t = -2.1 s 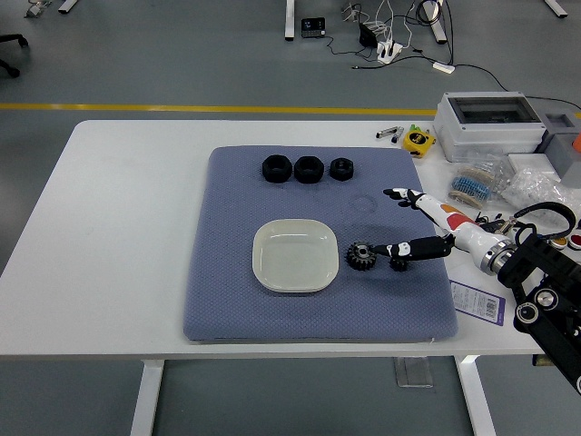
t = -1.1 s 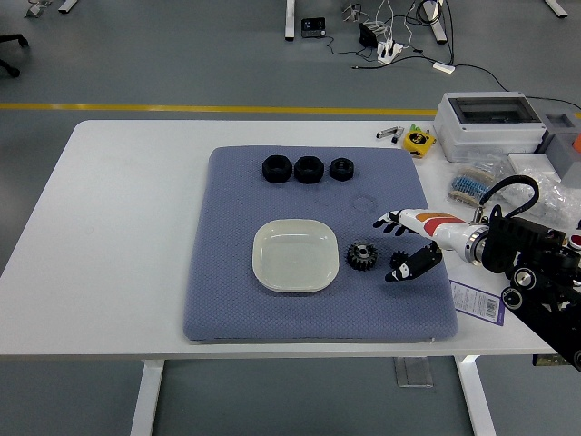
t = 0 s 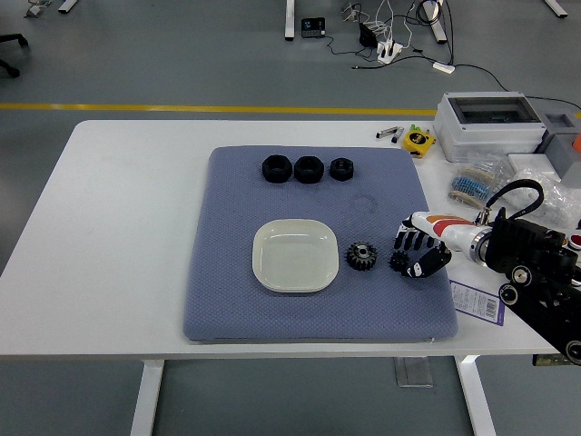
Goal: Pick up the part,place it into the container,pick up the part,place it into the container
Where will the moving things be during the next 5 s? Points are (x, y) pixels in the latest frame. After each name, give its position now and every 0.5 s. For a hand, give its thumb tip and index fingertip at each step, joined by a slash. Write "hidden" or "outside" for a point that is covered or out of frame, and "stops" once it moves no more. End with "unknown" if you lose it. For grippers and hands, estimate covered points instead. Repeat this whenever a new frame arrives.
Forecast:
small black gear: (399, 261) (401, 262) (405, 261) (399, 255) (378, 236) (319, 229) (307, 255) (321, 253) stops
five-fingered robot hand: (402, 273)/(396, 248) (413, 266)/(397, 254) (415, 264)/(399, 253) (409, 260)/(394, 248) (387, 241)/(374, 228) (328, 233)/(312, 221) (310, 259)/(293, 229) (300, 255)/(295, 200) (326, 231)/(323, 173) (358, 254)/(352, 205) (363, 270)/(357, 227)

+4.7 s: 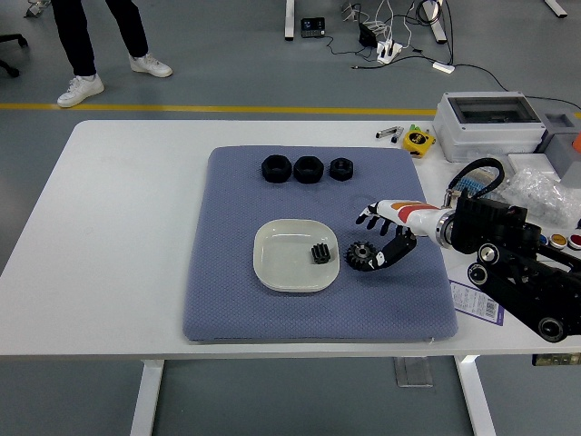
small black gear: (321, 253) (321, 253) (321, 253) (321, 253) (321, 253) (321, 253) (321, 253) hidden hidden hidden (306, 244)
large black gear: (361, 255) (361, 255) (361, 255) (360, 251) (351, 234) (301, 216) (290, 238) (297, 252) (297, 258) (293, 259) (289, 256)
five-fingered robot hand: (365, 268)/(357, 223) (362, 272)/(358, 230) (359, 270)/(356, 235) (357, 266)/(355, 236) (348, 248)/(347, 219) (297, 233)/(296, 202) (287, 254)/(285, 224) (294, 266)/(292, 238) (294, 272)/(292, 244) (290, 272)/(286, 242) (286, 266)/(279, 231)

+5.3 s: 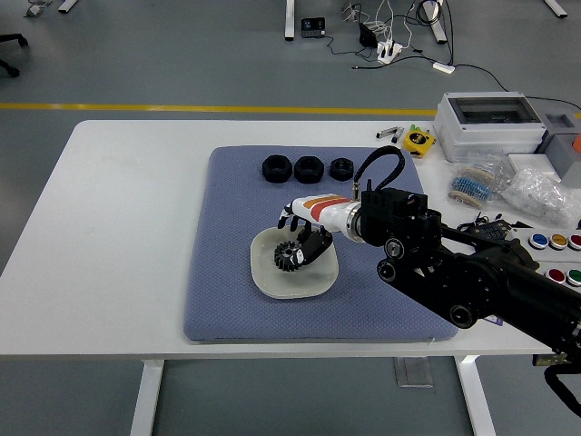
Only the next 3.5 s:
five-fingered robot hand: (288, 264)/(279, 227) (285, 253)/(283, 221) (325, 191)/(327, 166) (386, 130)/(380, 115) (430, 115)/(415, 116) (449, 149)/(431, 149) (490, 149)/(464, 138) (503, 146)/(475, 132)

